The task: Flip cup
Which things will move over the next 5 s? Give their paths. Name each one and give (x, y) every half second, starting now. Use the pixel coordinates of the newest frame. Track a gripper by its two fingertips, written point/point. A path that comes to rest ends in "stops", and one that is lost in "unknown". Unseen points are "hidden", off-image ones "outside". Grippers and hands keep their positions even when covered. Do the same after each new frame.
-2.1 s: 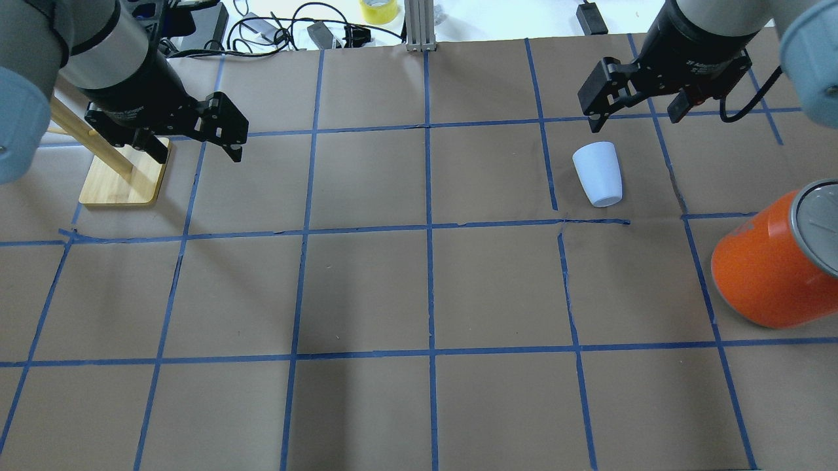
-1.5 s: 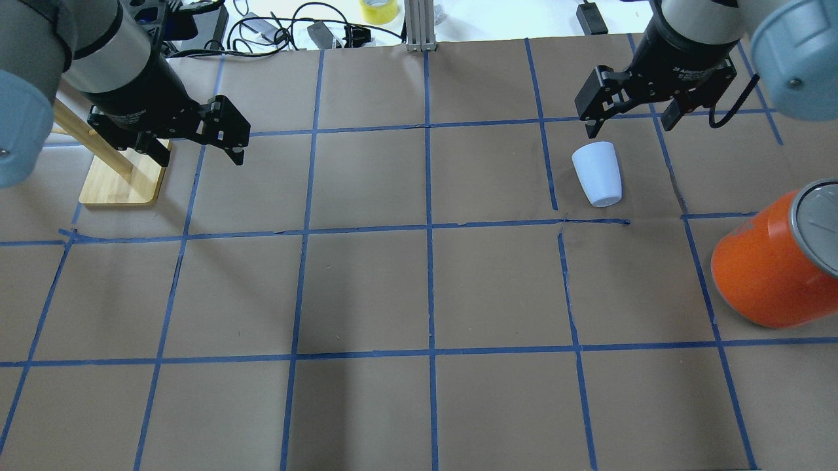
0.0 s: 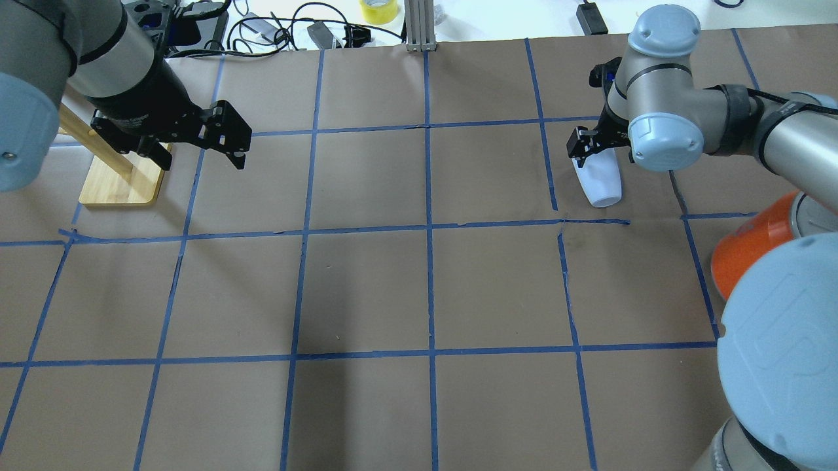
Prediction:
pale blue cup: (598, 173) (598, 173) (598, 173) (578, 176) (506, 187) (444, 194) (405, 204) (398, 214) (399, 218) (397, 221) (397, 209)
robot's left gripper: (173, 164)/(240, 163) (174, 168)/(241, 166) (162, 168)/(230, 164) (141, 163)/(211, 160) (127, 160)/(197, 155) (92, 162)/(162, 156) (94, 170)/(163, 163) (89, 180)/(160, 174) (89, 192)/(160, 185) stops
robot's right gripper: (583, 162)/(631, 158) (577, 172)/(623, 169) (578, 176)/(612, 174) (583, 173)/(594, 172) (502, 180)/(513, 176) (431, 202)/(438, 193) (399, 212)/(401, 201) (392, 224)/(392, 213) (394, 229)/(395, 217) (393, 239)/(395, 205) (397, 217)/(403, 177)

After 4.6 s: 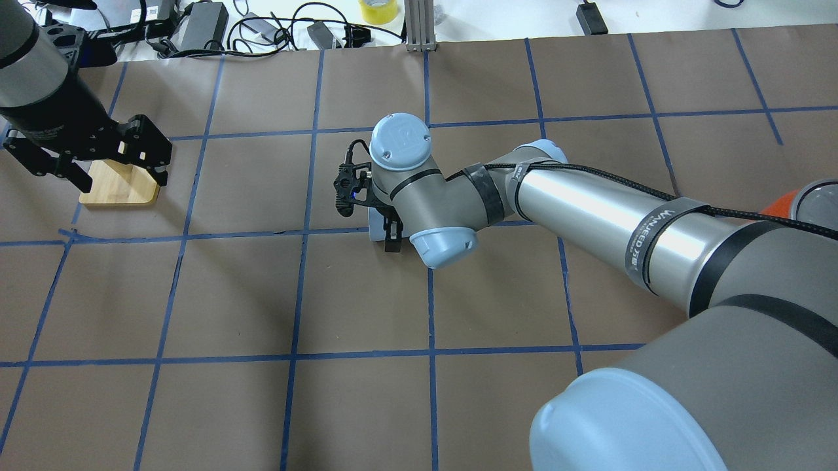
pale blue cup: (397, 221) (397, 208) (397, 208) (397, 214) (397, 217) (397, 218) (396, 218) (394, 217) (377, 205) (348, 181) (308, 158)
robot's left gripper: (93, 188)/(163, 181) (94, 188)/(164, 182) (124, 175)/(188, 168) (219, 171)/(269, 159) (301, 177)/(341, 164) (343, 193)/(382, 182) (362, 204)/(399, 192) (373, 211)/(406, 199) (385, 193)/(395, 188) (358, 157)/(360, 156) (311, 116)/(314, 116)
robot's right gripper: (392, 238)/(394, 203) (400, 214)/(406, 174) (459, 181)/(474, 139) (581, 166)/(611, 125) (605, 148)/(659, 122) (609, 127)/(677, 105) (598, 122)/(671, 113) (598, 126)/(671, 119) (598, 135)/(671, 127) stops

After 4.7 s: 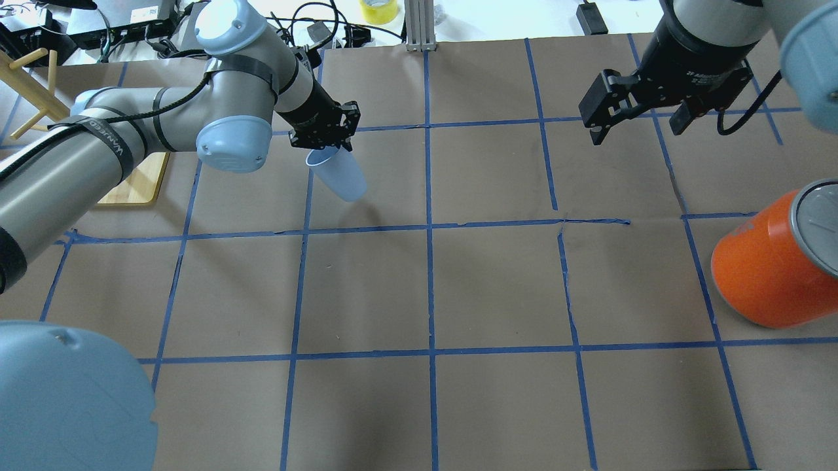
pale blue cup: (337, 173) (291, 149) (248, 128) (236, 146) (237, 152) (239, 158) stops
robot's left gripper: (345, 148)/(348, 147) (289, 103)/(292, 103) (261, 109)/(264, 110) (248, 128)/(251, 128) (250, 138)/(253, 138) (246, 139)/(254, 140) (224, 142)/(269, 144) (185, 131)/(241, 131) (152, 141)/(217, 136) (161, 146)/(229, 143) (174, 156)/(242, 156)

